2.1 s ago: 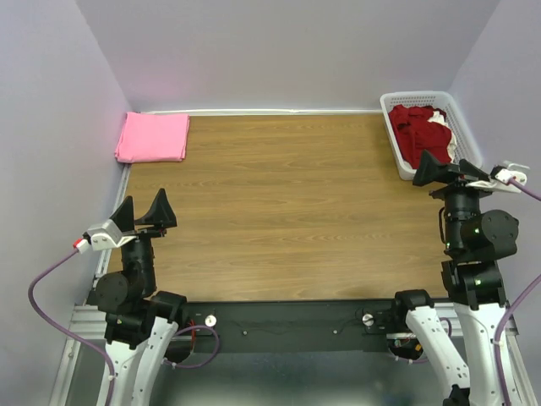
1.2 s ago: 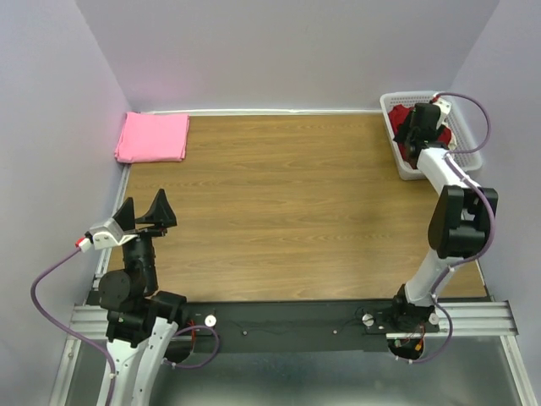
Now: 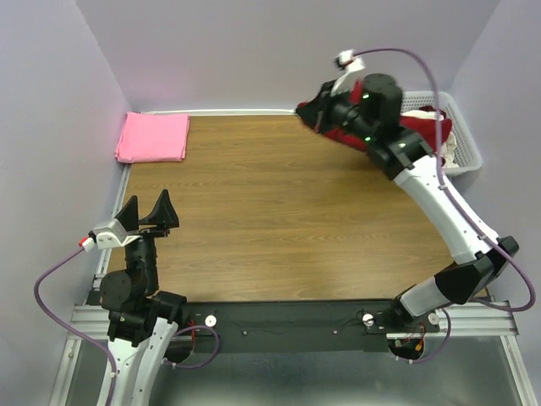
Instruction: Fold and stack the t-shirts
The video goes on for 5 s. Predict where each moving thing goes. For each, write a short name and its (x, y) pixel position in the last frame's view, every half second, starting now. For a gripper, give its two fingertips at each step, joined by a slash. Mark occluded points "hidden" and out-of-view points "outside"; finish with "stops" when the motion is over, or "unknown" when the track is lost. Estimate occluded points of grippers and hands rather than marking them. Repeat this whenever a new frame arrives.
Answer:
red t-shirt: (380, 125) (294, 203) (294, 202) (294, 202) (293, 202) (292, 206) (292, 214) (292, 218) (292, 218) (292, 218) (296, 220)
robot's left gripper: (135, 195)/(163, 189) (140, 193)/(168, 187) (155, 189)/(183, 185) (161, 188)/(187, 184) (162, 188)/(189, 185) (165, 187)/(192, 185) (166, 187)/(192, 185) (167, 187)/(193, 185) (167, 187)/(194, 185) (176, 186)/(201, 186) (218, 191)/(238, 194)
robot's right gripper: (295, 111)/(295, 111) (247, 192)/(261, 186) (289, 200)/(302, 197) (286, 206)/(297, 206) (288, 207)/(288, 207) (288, 266)/(288, 266) (280, 247)/(290, 240) (275, 231)/(285, 227) (273, 233)/(275, 232) (273, 247)/(273, 247) (277, 270)/(277, 270)

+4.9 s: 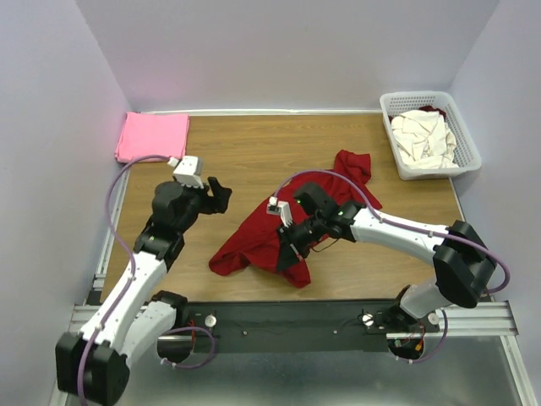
red t-shirt: (296, 220) (296, 220) (295, 220) (284, 195) (279, 194) (278, 194) (279, 194) stops
robot's left gripper: (210, 186)/(230, 189) (238, 214)/(258, 219) (252, 221)/(261, 223) (246, 171)/(248, 171) (218, 152)/(237, 154) (213, 201)/(231, 200) (223, 206)/(240, 207) (223, 209)/(239, 209) (210, 205)/(229, 202) (205, 232)/(224, 226) (212, 240)/(227, 236)
robot's right gripper: (277, 269)/(277, 269) (278, 271)/(278, 271) (276, 270)/(276, 270) (257, 260)/(257, 260) (276, 229)/(283, 225) (329, 202)/(342, 201) (356, 200)/(357, 201) (365, 206)/(365, 206) (374, 208)/(383, 212) (369, 204)/(383, 211) (366, 205)/(380, 211)

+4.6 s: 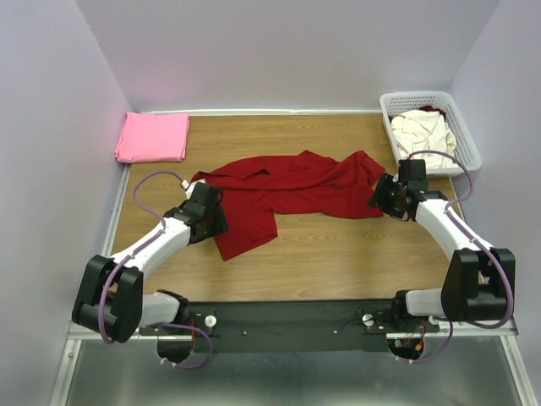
red t-shirt: (283, 194) (283, 194) (283, 194) (283, 194) (283, 194) (283, 194) (283, 194) (283, 194) (283, 194) (285, 182) (283, 117)
robot's left gripper: (205, 234)/(223, 228) (212, 240)/(226, 236) (214, 239)/(225, 236) (224, 236)/(224, 236) (222, 238)/(222, 238) (222, 232)/(222, 232) (223, 232)/(223, 232) (224, 232)/(224, 232) (224, 232)/(224, 232) (207, 195)/(207, 195) (142, 54)/(142, 54)
robot's right gripper: (369, 204)/(383, 210) (366, 205)/(380, 211) (366, 202)/(380, 208) (366, 201)/(380, 207) (368, 205)/(383, 211) (378, 212)/(388, 216) (376, 212)/(385, 216) (377, 212)/(386, 216) (378, 210)/(382, 211) (380, 198)/(380, 198) (420, 82)/(420, 82)

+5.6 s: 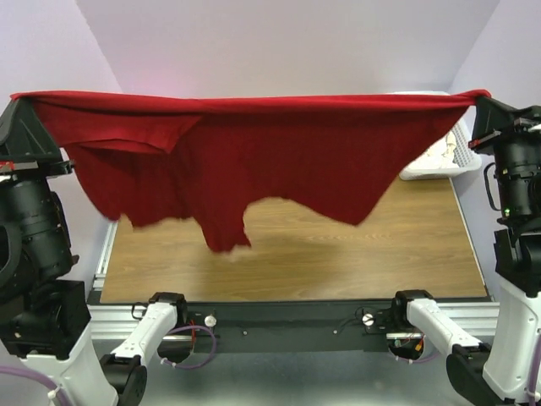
red t-shirt: (245, 154) (272, 211) (285, 215) (286, 205) (286, 206) (286, 207) stops
robot's left gripper: (16, 93)/(16, 93) (165, 111)/(165, 111) (202, 136)/(202, 136) (203, 129)/(203, 129) (201, 143)/(201, 143) (201, 151)/(201, 151) (200, 154)/(200, 154) (197, 155)/(197, 155) (197, 161)/(197, 161) (196, 168)/(196, 168) (196, 173)/(196, 173)
robot's right gripper: (483, 94)/(483, 94) (412, 140)/(412, 140) (388, 162)/(388, 162) (389, 157)/(389, 157) (390, 156)/(390, 156) (388, 163)/(388, 163) (387, 165)/(387, 165) (385, 170)/(385, 170) (383, 175)/(383, 175) (374, 172)/(384, 174) (357, 162)/(365, 164)

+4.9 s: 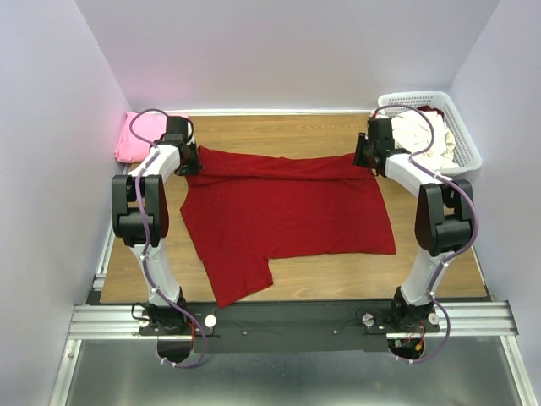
robot's left gripper: (196, 173)/(196, 173) (197, 174)/(197, 174) (200, 176)/(200, 176) (208, 176)/(208, 176) (210, 183)/(210, 183) (214, 184)/(214, 184) (196, 180)/(210, 175) (199, 158)/(206, 156) (198, 161)/(201, 160) (193, 161)/(193, 161) (189, 162)/(189, 162)
robot's right gripper: (356, 160)/(365, 162) (362, 171)/(369, 172) (374, 171)/(380, 172) (377, 168)/(383, 169) (370, 152)/(376, 153) (367, 161)/(373, 162) (368, 161)/(374, 162) stops

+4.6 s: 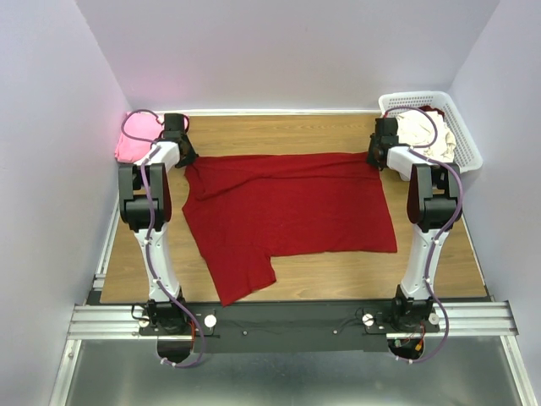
robot's left gripper: (189, 162)/(189, 162) (189, 162)/(189, 162) (189, 162)/(190, 162) (188, 163)/(192, 161) (191, 157)/(193, 156) (189, 159)/(189, 159) (183, 154)/(183, 154) (189, 164)/(200, 159) (199, 189)/(213, 188) (213, 194)/(213, 194) (223, 148)/(223, 148)
robot's right gripper: (372, 161)/(379, 163) (370, 161)/(377, 162) (366, 142)/(372, 143) (361, 149)/(367, 150) (363, 150)/(366, 151) (370, 151)/(370, 151) (373, 150)/(373, 150) (362, 148)/(372, 150) (306, 166)/(318, 166) (288, 177)/(299, 176) (272, 173)/(281, 171)

